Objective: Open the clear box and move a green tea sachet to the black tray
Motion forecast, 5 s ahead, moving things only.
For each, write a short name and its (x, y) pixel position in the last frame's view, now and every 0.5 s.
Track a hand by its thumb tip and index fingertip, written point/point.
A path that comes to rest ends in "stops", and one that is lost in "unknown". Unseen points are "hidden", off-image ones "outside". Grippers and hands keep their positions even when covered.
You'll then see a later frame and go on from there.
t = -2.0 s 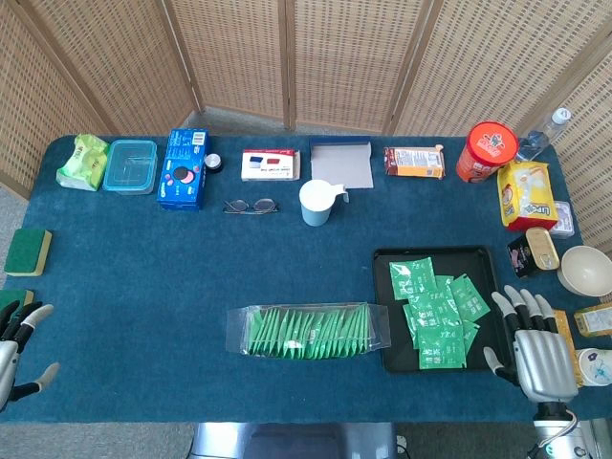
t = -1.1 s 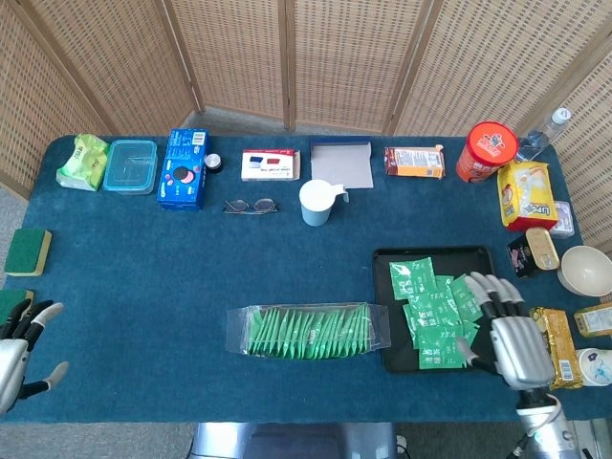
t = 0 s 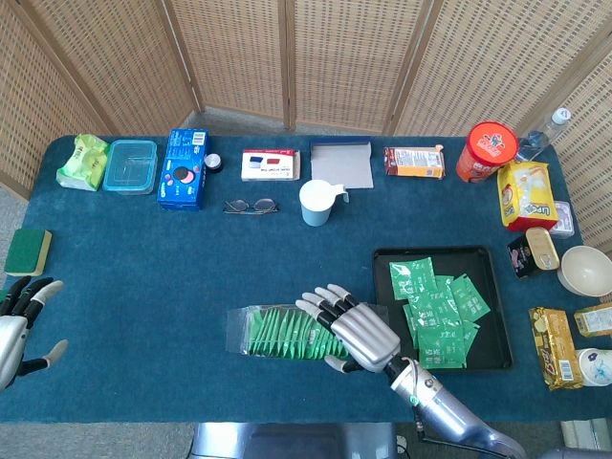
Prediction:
clear plastic box with hinged lid: (309, 331) (309, 331) (308, 331) (308, 331) (315, 320) (323, 314) (323, 306) stops
green tea sachet: (306, 334) (306, 334) (306, 334) (306, 334) (312, 321) (320, 326) stops
left robot hand: (66, 342)/(61, 283) (62, 344)/(57, 285) (60, 344)/(55, 285) (62, 344)/(56, 284) (62, 344)/(56, 284) (62, 344)/(56, 284) (60, 346)/(53, 286) (56, 348)/(48, 287) (53, 346)/(44, 285) (54, 346)/(46, 285) (58, 345)/(53, 285)
right robot hand: (326, 358)/(297, 302) (324, 349)/(295, 296) (324, 329)/(306, 305) (324, 308)/(316, 301) (332, 285)/(326, 282) (338, 274)/(334, 274) (339, 269)/(327, 254) (335, 285)/(314, 240) (330, 326)/(306, 294) (345, 325)/(315, 300) (337, 320)/(320, 308)

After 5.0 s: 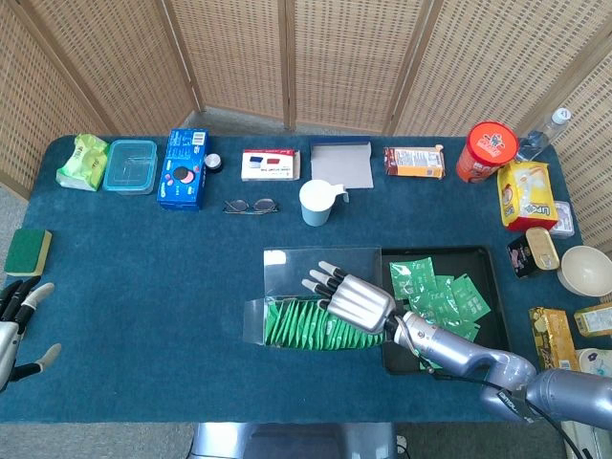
green tea sachet: (320, 324) (320, 324) (319, 325) (318, 328) (316, 328) (313, 327) (310, 325) (313, 321) (347, 295) (389, 272) (421, 272)
left robot hand: (58, 345)/(53, 285) (58, 346)/(52, 286) (57, 346)/(50, 287) (55, 346)/(48, 287) (53, 346)/(45, 285) (54, 345)/(46, 284) (56, 344)/(47, 283) (56, 344)/(48, 283) (56, 341)/(48, 279) (57, 337)/(49, 274) (59, 335)/(50, 273)
right robot hand: (337, 320)/(320, 308) (322, 318)/(304, 307) (320, 319)/(303, 309) (318, 322)/(300, 313) (313, 322)/(296, 312) (312, 321)/(297, 311) (317, 318)/(302, 309) (332, 311)/(318, 300) (371, 299)/(358, 281) (418, 289)/(408, 266) (447, 292)/(441, 271)

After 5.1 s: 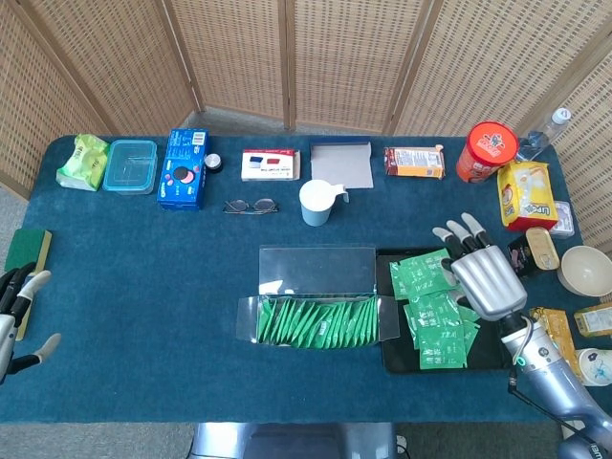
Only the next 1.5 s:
green tea sachet: (427, 273) (406, 288) stops
left robot hand: (59, 335)/(50, 273) (55, 339)/(45, 275) (53, 350)/(44, 288) (52, 365)/(43, 303)
right robot hand: (452, 293)/(447, 273) (453, 292)/(433, 245) (470, 301)/(461, 250) (488, 327)/(490, 275)

